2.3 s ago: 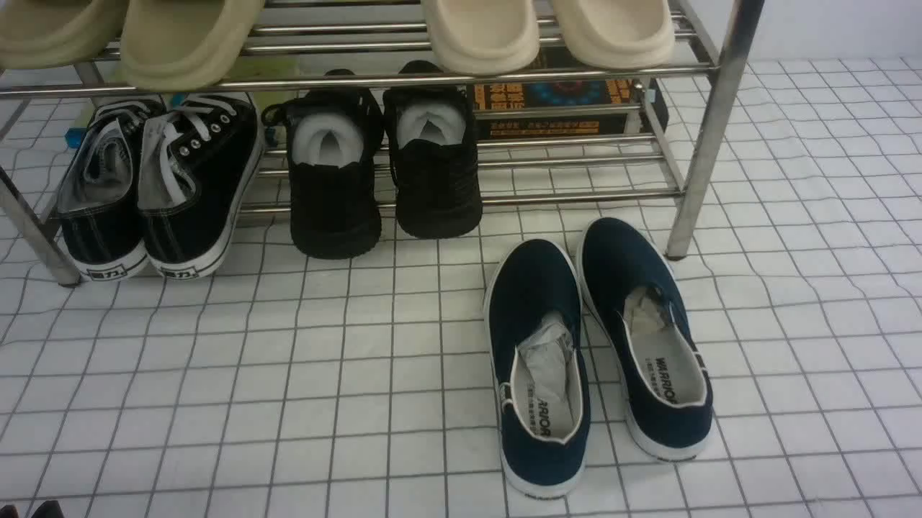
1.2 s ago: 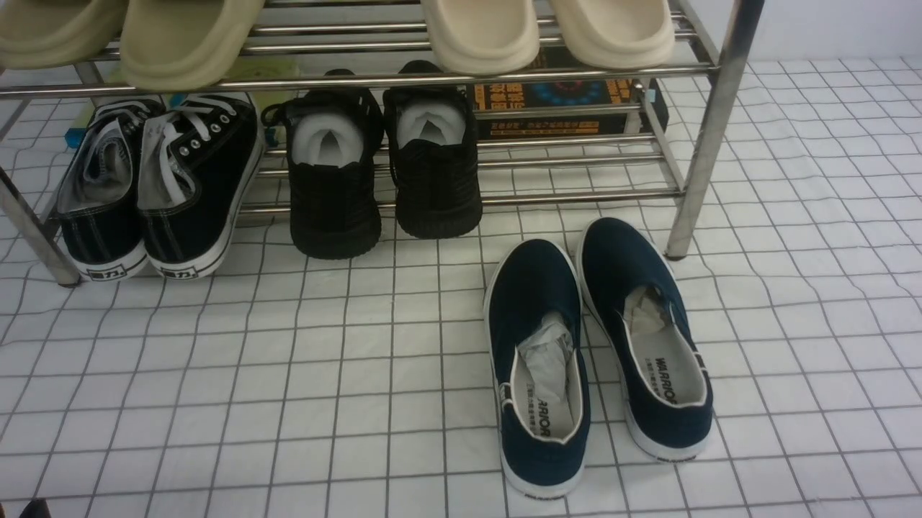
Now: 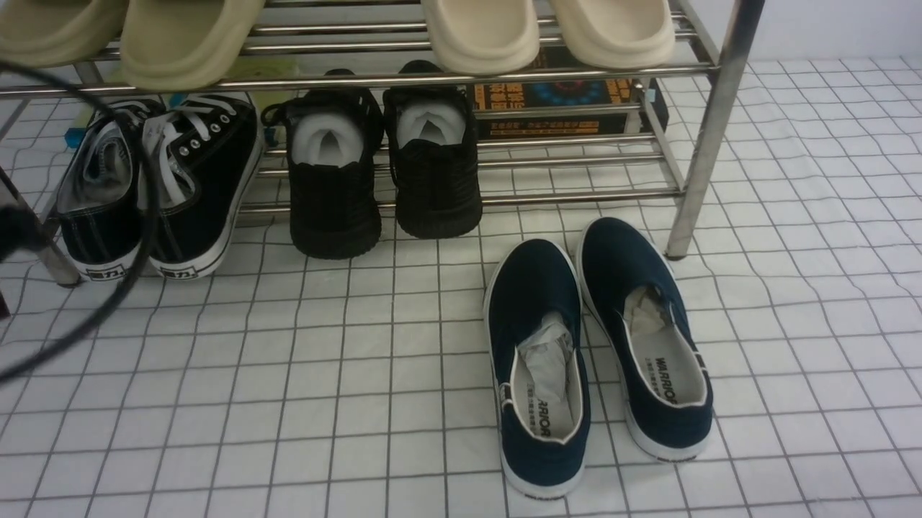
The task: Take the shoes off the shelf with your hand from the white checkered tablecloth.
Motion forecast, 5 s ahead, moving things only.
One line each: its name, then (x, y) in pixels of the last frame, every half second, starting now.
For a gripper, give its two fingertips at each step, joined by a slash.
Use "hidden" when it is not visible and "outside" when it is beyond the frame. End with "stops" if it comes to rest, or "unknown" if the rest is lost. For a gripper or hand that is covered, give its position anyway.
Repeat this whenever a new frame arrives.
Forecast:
black canvas sneaker with white laces: (109, 187) (109, 187) (109, 187) (109, 187) (97, 194) (48, 254) (58, 373) (63, 402) stops
black canvas sneaker with white laces: (199, 184) (199, 184) (199, 184) (199, 184) (199, 184) (199, 184) (199, 184) (199, 184) (199, 184) (198, 186) (182, 213)
robot's left gripper: outside outside (42, 192)/(56, 182) (33, 231)/(75, 207) (68, 231)/(71, 230) outside outside outside (43, 238)/(89, 208) (131, 213)/(169, 189) (141, 241)/(143, 241)

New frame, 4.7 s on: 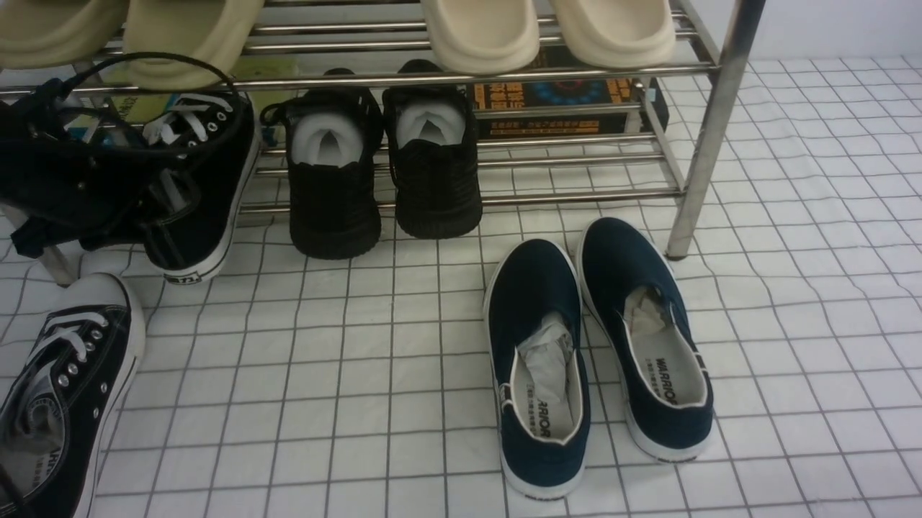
black canvas sneaker with white laces: (197, 187) (178, 262) (183, 360) (184, 343) (184, 362) (184, 380) stops
robot's left gripper: (154, 231)/(171, 219) (96, 295)/(98, 294) (133, 388)/(135, 387) (118, 381)/(122, 380) (99, 405)/(140, 393) (94, 461)/(98, 460) (134, 493)/(134, 493) (90, 458)/(91, 458) outside outside outside

